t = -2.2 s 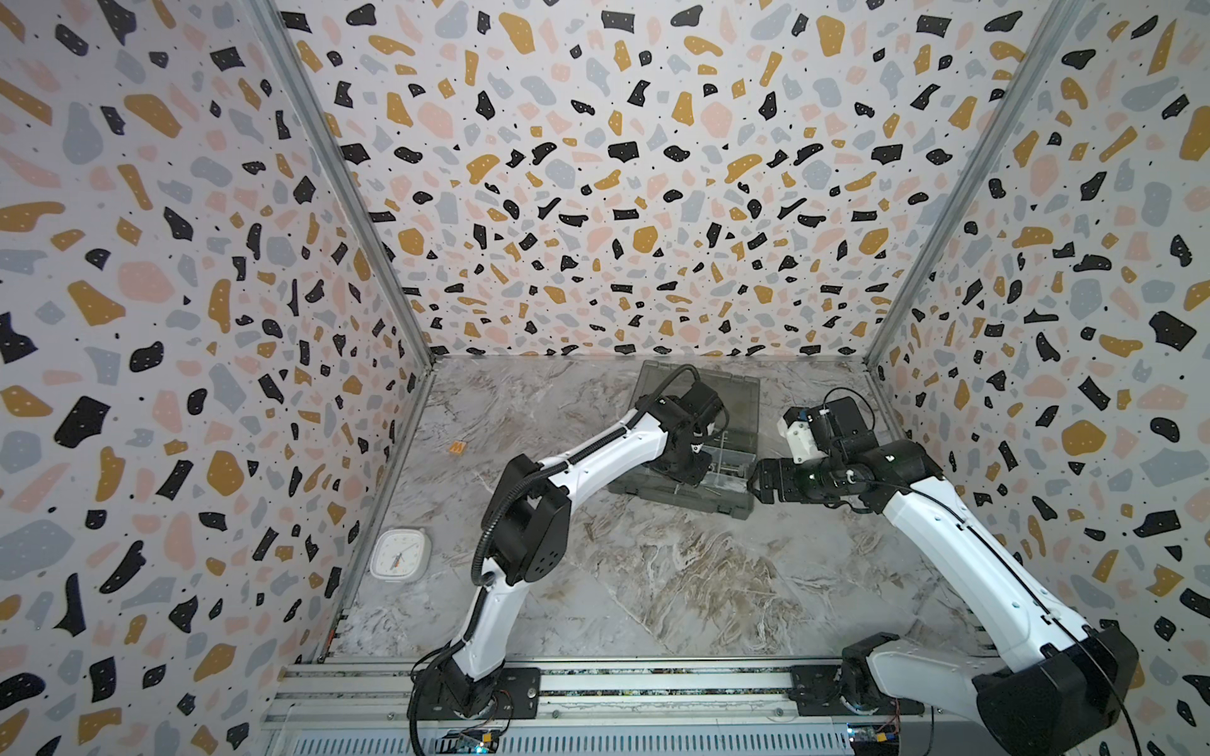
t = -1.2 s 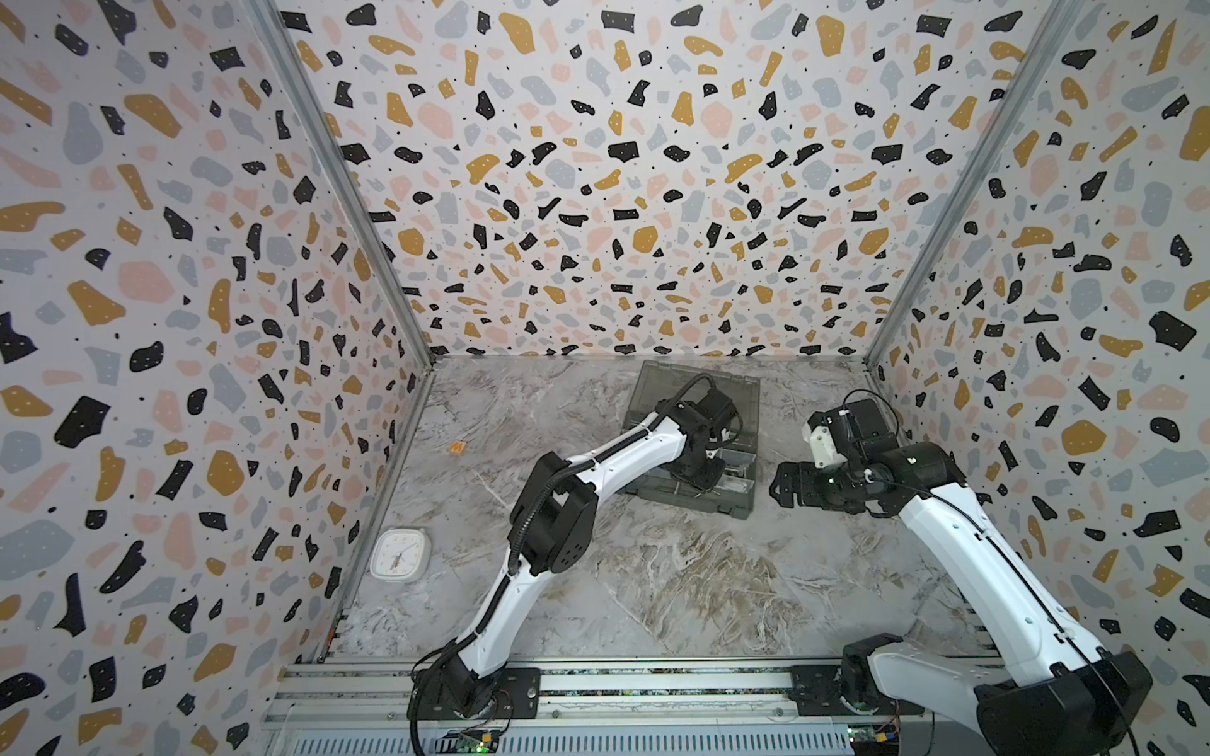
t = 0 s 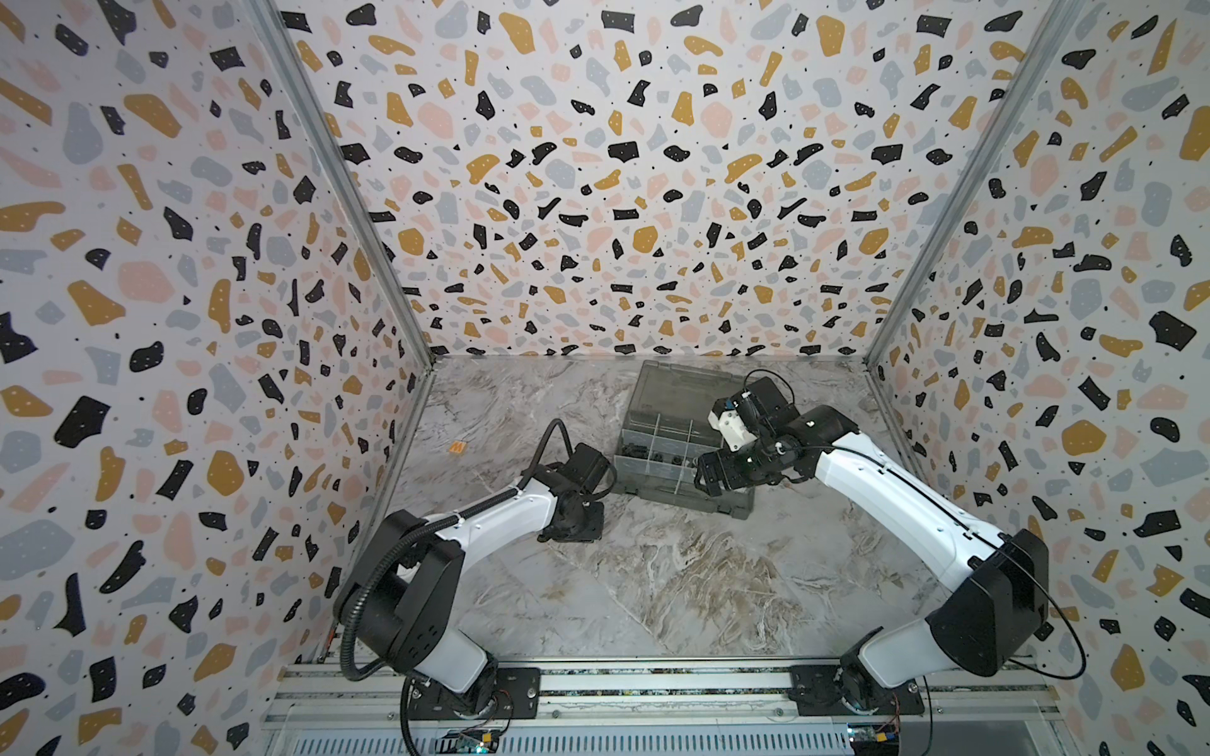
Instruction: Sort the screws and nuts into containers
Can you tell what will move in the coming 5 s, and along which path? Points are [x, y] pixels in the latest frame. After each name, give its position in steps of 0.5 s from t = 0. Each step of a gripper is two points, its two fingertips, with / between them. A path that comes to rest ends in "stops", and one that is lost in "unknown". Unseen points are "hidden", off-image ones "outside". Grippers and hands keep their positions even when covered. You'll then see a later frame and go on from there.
robot's left gripper: [578, 531]/[589, 531] [578, 529]/[587, 529] [580, 521]/[587, 521] [585, 513]/[592, 513] [587, 515]/[592, 515] [594, 503]/[594, 503] [628, 468]/[628, 468] [691, 468]/[692, 468] [691, 474]/[702, 477] [663, 472]/[678, 476] [582, 521]/[600, 522]
robot's right gripper: [696, 482]/[736, 473] [697, 482]/[737, 473] [699, 479]/[741, 470] [703, 475]/[744, 467] [713, 468]/[754, 462] [715, 468]/[756, 462] [730, 467]/[773, 464] [758, 481]/[803, 482] [774, 495]/[822, 500] [759, 489]/[804, 491] [697, 468]/[736, 461]

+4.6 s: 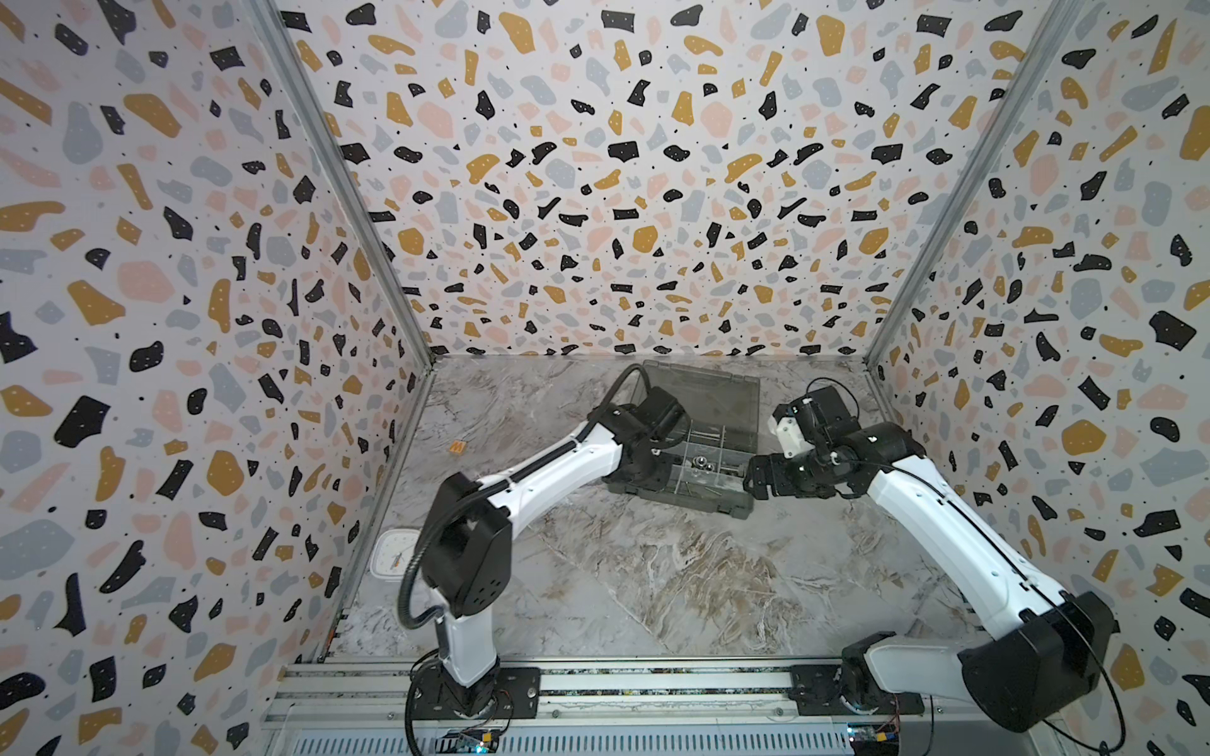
robot's left gripper: [641, 477]/[656, 480] [586, 519]/[603, 521] [595, 520]/[608, 521] [600, 517]/[604, 518] [600, 515]/[608, 515] [598, 522]/[602, 522] [616, 507]/[616, 507] [663, 474]/[663, 474] [703, 475]/[704, 476] [700, 481]/[701, 482] [682, 453]/[717, 468]
robot's right gripper: [744, 484]/[788, 484] [694, 463]/[733, 455] [696, 460]/[736, 452] [699, 462]/[740, 454] [700, 462]/[741, 454] [701, 464]/[743, 456] [712, 478]/[754, 471] [742, 484]/[786, 483] [769, 490]/[815, 494] [774, 493]/[820, 498] [767, 480]/[814, 485]

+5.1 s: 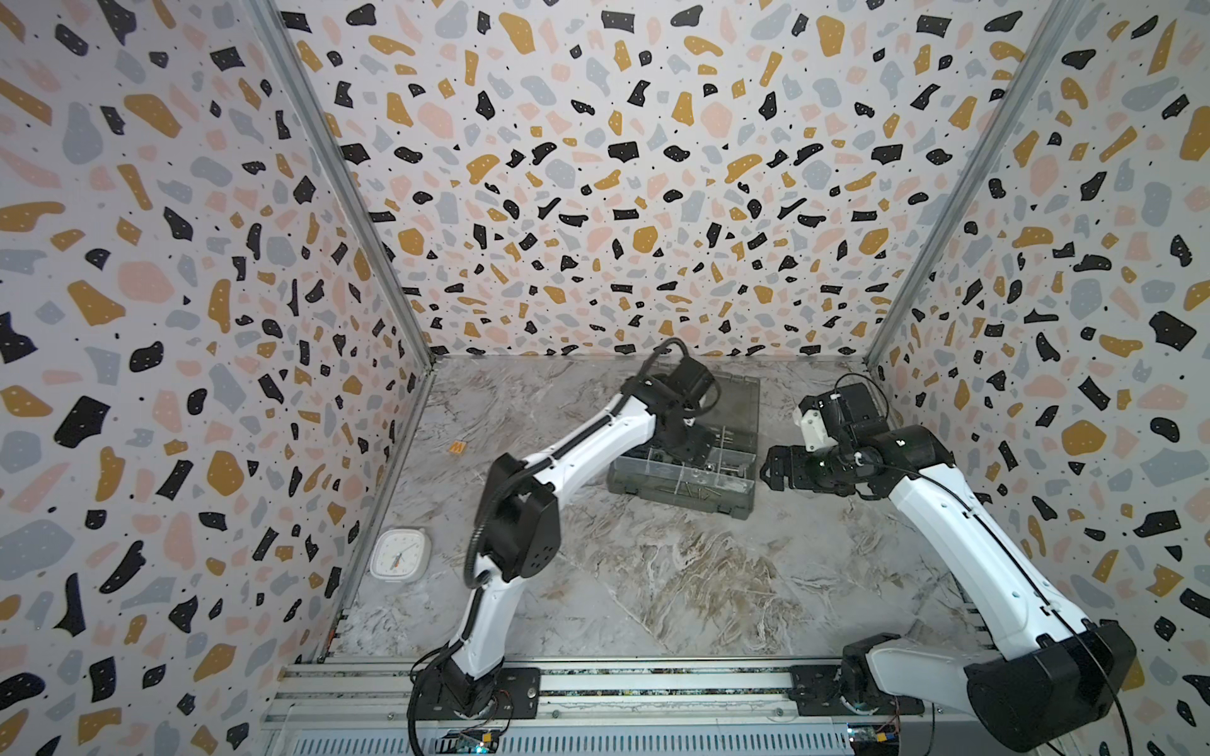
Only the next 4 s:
robot's left gripper: [660, 439]/[700, 454] [465, 423]/[520, 415] [427, 465]/[479, 447] [417, 465]/[466, 443] [416, 478]/[466, 456] [436, 478]/[485, 462] stops
robot's right gripper: [763, 472]/[809, 476] [759, 426]/[806, 430] [766, 457]/[812, 458] [788, 460]/[836, 462] [803, 458]/[850, 463] [796, 459]/[843, 461] stops

